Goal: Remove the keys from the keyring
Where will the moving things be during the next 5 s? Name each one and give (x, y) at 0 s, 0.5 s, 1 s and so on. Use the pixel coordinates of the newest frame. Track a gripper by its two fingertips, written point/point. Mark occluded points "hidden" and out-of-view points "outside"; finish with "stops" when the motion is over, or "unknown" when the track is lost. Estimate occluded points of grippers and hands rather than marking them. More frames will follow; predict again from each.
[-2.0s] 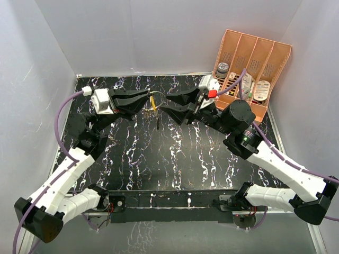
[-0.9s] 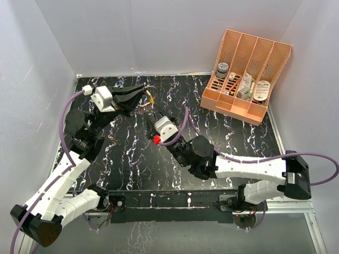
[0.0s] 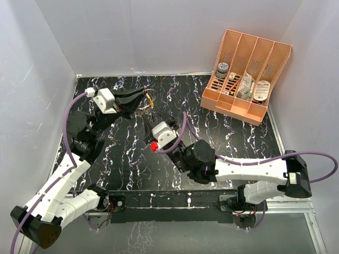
large metal keyring with clips: (146, 101) (146, 103) (147, 106) (145, 107) (146, 108) (147, 109) (146, 111) (147, 113) (150, 115) (152, 117) (151, 120)
key with yellow tag: (149, 99) (148, 102) (148, 106) (147, 106) (148, 105) (151, 103) (148, 100) (148, 99) (152, 99) (158, 102) (156, 106)
key with black head: (152, 117) (151, 120) hidden hidden hidden (153, 127) hidden (150, 131) (153, 131) (155, 131) (156, 134)
robot's left gripper: (146, 90)/(146, 90) (145, 93)/(145, 93) (146, 96)/(146, 96) (144, 97)/(144, 97) (145, 98)/(145, 98) (146, 99)/(146, 99) (144, 103)/(144, 103) (144, 107)/(144, 107) (147, 109)/(147, 109) (151, 110)/(151, 110) (152, 114)/(152, 114)
robot's right gripper: (144, 113)/(152, 106) (145, 108)/(155, 101) (143, 106)/(153, 99) (144, 105)/(151, 100) (145, 104)/(145, 104) (151, 103)/(151, 103) (147, 96)/(147, 96) (148, 96)/(148, 96) (152, 98)/(152, 98) (158, 101)/(158, 101) (155, 106)/(155, 106)

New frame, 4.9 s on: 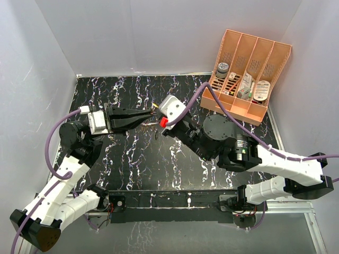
large metal keyring with clips: (151, 119) (150, 124) (147, 118) (143, 113) (140, 110) (140, 110) (139, 109) (140, 105) stops
key with yellow tag: (156, 106) (157, 106) hidden hidden hidden (181, 132) (181, 131) hidden hidden hidden hidden
key with black head: (156, 134) (156, 137) (153, 133) (150, 129) (148, 127) (147, 126) (147, 125) (149, 121) (150, 119) stops
robot's left gripper: (152, 114)/(152, 114) (150, 118)/(150, 118) (144, 108)/(144, 108) (142, 99)/(142, 99) (140, 98)/(140, 98) (140, 98)/(140, 98) (139, 97)/(139, 97) (137, 92)/(137, 92) stops
robot's right gripper: (155, 106)/(155, 106) (157, 106)/(157, 106) (184, 88)/(184, 88) (181, 121)/(181, 121) (179, 124)/(179, 124) (177, 128)/(183, 126) (176, 128)/(183, 124) (160, 132)/(166, 123) (151, 130)/(158, 120) (147, 122)/(154, 113) (144, 122)/(151, 113)

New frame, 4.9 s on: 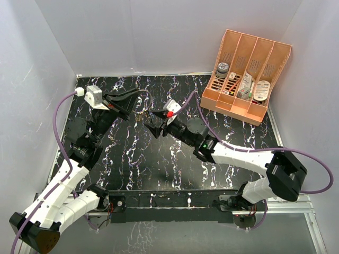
large metal keyring with clips: (141, 103) (141, 102) (137, 101) (167, 106) (173, 109) (170, 110) (167, 112) (164, 114) (160, 116) (157, 117) (153, 115)
key with black head: (151, 119) (150, 116) (155, 111) (167, 99) (168, 99) (165, 103) (163, 106) (160, 107) (157, 108) (154, 108) hidden
robot's left gripper: (138, 90)/(138, 90) (138, 90)/(138, 90) (133, 88)/(133, 88) (126, 91)/(132, 94) (136, 91)/(145, 96) (142, 92)/(152, 102) (147, 93)/(157, 105) (148, 93)/(158, 106) (149, 93)/(160, 104) (144, 93)/(156, 100) (143, 94)/(155, 101)
robot's right gripper: (144, 122)/(151, 113) (146, 116)/(150, 112) (152, 113)/(152, 113) (165, 94)/(165, 94) (164, 95)/(164, 95) (164, 96)/(164, 96) (162, 96)/(162, 96) (160, 97)/(160, 97) (158, 98)/(158, 98) (157, 98)/(157, 98) (155, 98)/(155, 98)

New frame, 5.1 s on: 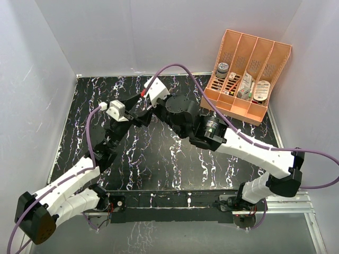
robot's left gripper: (142, 95)/(154, 103) (143, 99)/(155, 107) (145, 99)/(157, 108) (153, 97)/(164, 107) (154, 95)/(166, 105) (150, 95)/(161, 103) (152, 94)/(163, 102) (154, 94)/(162, 100) (155, 95)/(162, 99) stops
robot's right gripper: (155, 99)/(155, 99) (159, 96)/(159, 96) (163, 96)/(163, 96) (160, 96)/(160, 96) (158, 97)/(158, 97) (160, 96)/(160, 96) stops

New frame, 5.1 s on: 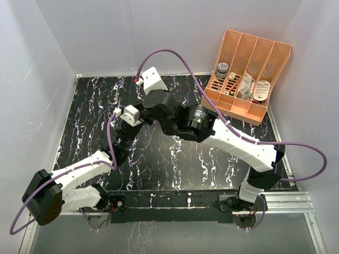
large metal keyring with clips: (151, 118) (151, 118) (151, 118) (151, 117) (152, 115) (153, 115) (150, 114) (146, 112) (143, 111) (138, 111) (144, 124)
robot's left gripper: (157, 95)/(160, 97) (158, 96)/(159, 96) (158, 96)/(158, 96) (155, 95)/(156, 95) (155, 95)/(156, 96) (156, 94)/(157, 95) (153, 94)/(153, 94) (147, 96)/(148, 96) (137, 92)/(138, 92) (135, 94)/(136, 94) (141, 111)/(141, 111)
robot's right gripper: (161, 98)/(161, 98) (161, 98)/(161, 98) (161, 99)/(161, 99) (161, 98)/(161, 98) (163, 100)/(163, 100) (163, 104)/(163, 104) (159, 105)/(159, 105) (152, 107)/(152, 107) (156, 110)/(156, 110) (178, 105)/(178, 105) (178, 99)/(178, 99)

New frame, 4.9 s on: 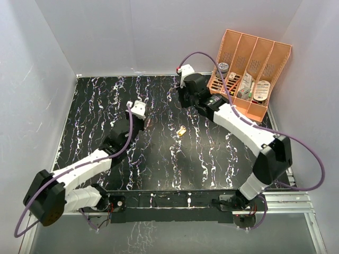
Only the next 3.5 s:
large metal keyring with clips: (145, 122) (143, 133) stops
robot's left gripper: (144, 109)/(144, 110) (137, 120)/(138, 120) (140, 125)/(141, 125) (137, 125)/(139, 125) (125, 120)/(140, 118) (109, 115)/(127, 112) (99, 119)/(117, 114) (97, 119)/(116, 115)
robot's right gripper: (180, 98)/(180, 98) (168, 111)/(168, 111) (165, 114)/(165, 114) (160, 115)/(165, 112) (163, 111)/(169, 108) (181, 100)/(192, 95) (204, 103)/(221, 101) (211, 104)/(230, 103)

